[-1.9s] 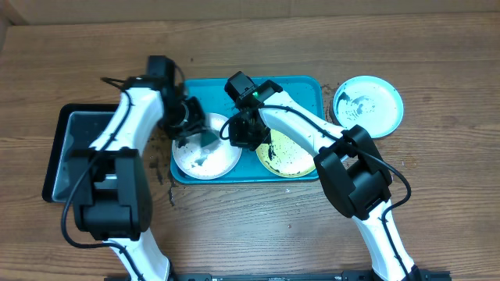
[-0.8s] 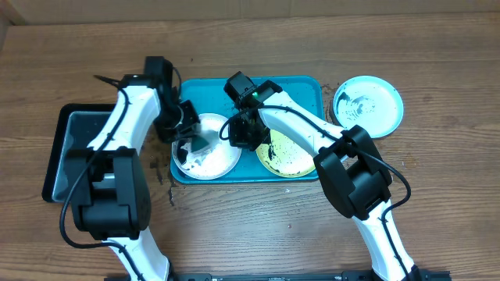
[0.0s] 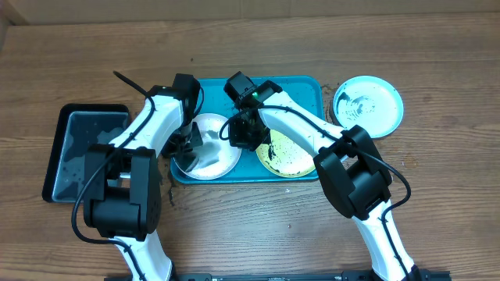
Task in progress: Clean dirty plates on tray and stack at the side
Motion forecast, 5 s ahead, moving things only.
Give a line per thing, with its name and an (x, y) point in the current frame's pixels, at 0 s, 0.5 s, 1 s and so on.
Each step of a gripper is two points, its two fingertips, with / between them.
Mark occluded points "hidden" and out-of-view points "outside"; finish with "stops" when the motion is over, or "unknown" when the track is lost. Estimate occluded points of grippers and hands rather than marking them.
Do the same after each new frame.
white plate: (206, 146) (204, 141) (220, 119) (214, 107) (217, 105) (233, 119) (330, 99) (368, 102) stops
green sponge: (187, 155) (167, 121) (94, 139) (85, 145) (80, 148) stops
robot's left gripper: (179, 154)/(179, 154) (163, 113)/(163, 113) (83, 133)/(83, 133) (68, 142)/(68, 142) (69, 142)/(69, 142) (69, 142)/(69, 142) (68, 141)/(68, 141) (67, 140)/(68, 140) (67, 140)/(67, 140) (68, 139)/(68, 139) (70, 137)/(71, 137)
robot's right gripper: (242, 149)/(242, 149) (239, 139)/(239, 139) (249, 102)/(249, 102) (223, 89)/(223, 89) (222, 88)/(222, 88) (266, 103)/(266, 103) (383, 93)/(383, 93) (390, 115)/(410, 126) (344, 105)/(372, 113) (293, 126)/(322, 116) (299, 138)/(323, 130)

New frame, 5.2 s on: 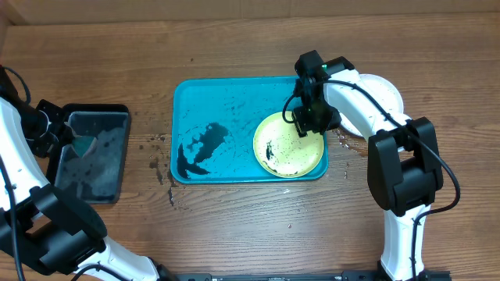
yellow plate: (288, 144) (286, 144) (268, 144) (244, 136) (238, 138) (234, 145) (233, 147) (232, 147) (231, 147) (231, 143) (231, 123)
green sponge: (81, 144) (81, 144) (108, 125) (185, 119) (230, 131) (239, 142) (230, 149) (223, 152) (228, 142) (208, 148) (147, 128)
robot's left gripper: (71, 137)/(71, 137) (71, 137)/(71, 137) (103, 118)/(103, 117) (189, 110)/(189, 110) (235, 128)/(235, 128) (236, 133)/(236, 133) (233, 145)/(233, 145) (201, 150)/(201, 150) (238, 132)/(238, 132) (202, 147)/(203, 147) (153, 108)/(154, 108)
robot's right gripper: (302, 138)/(321, 133) (304, 152)/(321, 149) (298, 149)/(301, 149) (274, 145)/(274, 145) (274, 146)/(274, 146) (267, 151)/(267, 151) (267, 151)/(267, 151) (266, 151)/(266, 151) (266, 151)/(266, 151) (266, 151)/(266, 151) (267, 139)/(267, 139)

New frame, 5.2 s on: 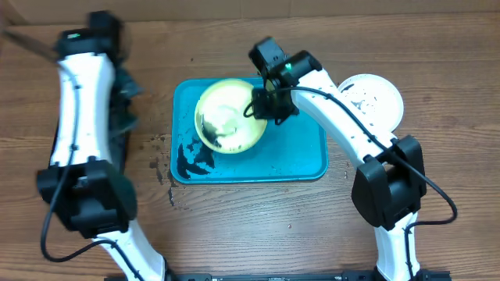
yellow plate: (230, 116) (233, 108) (235, 100) (236, 97) (236, 97) (237, 97) (259, 90) (286, 82) (331, 71) (395, 78) (378, 95)
green sponge: (123, 119) (112, 137) (101, 155) (96, 162) stops
robot's left gripper: (116, 111)/(116, 111) (66, 147)/(66, 146) (82, 159)/(87, 150) (83, 157)/(92, 136) (83, 162)/(97, 128) stops
robot's right gripper: (266, 114)/(266, 114) (265, 97)/(265, 97) (262, 92)/(262, 92) (270, 82)/(270, 82) (259, 81)/(259, 81) (261, 85)/(261, 85) (262, 97)/(262, 97) (289, 94)/(289, 94) (378, 83)/(378, 83) (426, 101)/(426, 101) (386, 109)/(417, 131)

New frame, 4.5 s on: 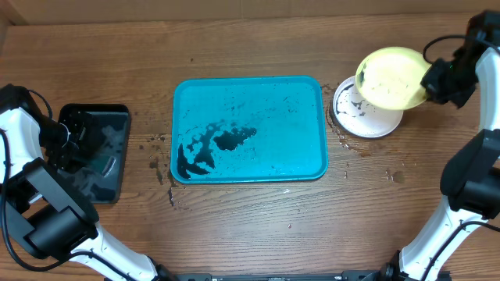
yellow plate: (395, 78) (378, 95) (369, 105) stops
robot's right gripper: (426, 101)/(426, 101) (386, 109)/(417, 131) (345, 101)/(385, 115) (308, 139)/(352, 140) (308, 139)/(352, 140) (316, 135)/(361, 134) (360, 135)/(409, 133) (365, 163)/(408, 158) (351, 159)/(390, 150) (359, 157)/(398, 156) (367, 157)/(411, 155)

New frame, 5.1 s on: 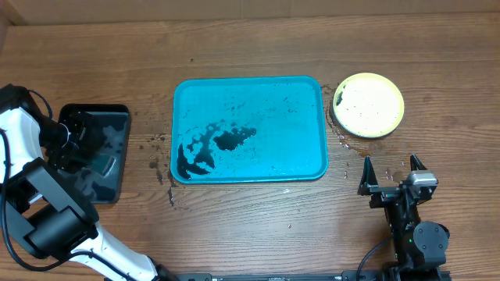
robot's left gripper: (84, 162)/(98, 128) (84, 162)/(98, 128) (84, 162)/(98, 128) (78, 163)/(95, 128) (106, 117)/(146, 92) (98, 145)/(145, 123) (111, 159)/(156, 144) (124, 174)/(165, 162) (128, 171)/(168, 162) (130, 167)/(170, 159) (131, 168)/(173, 163)

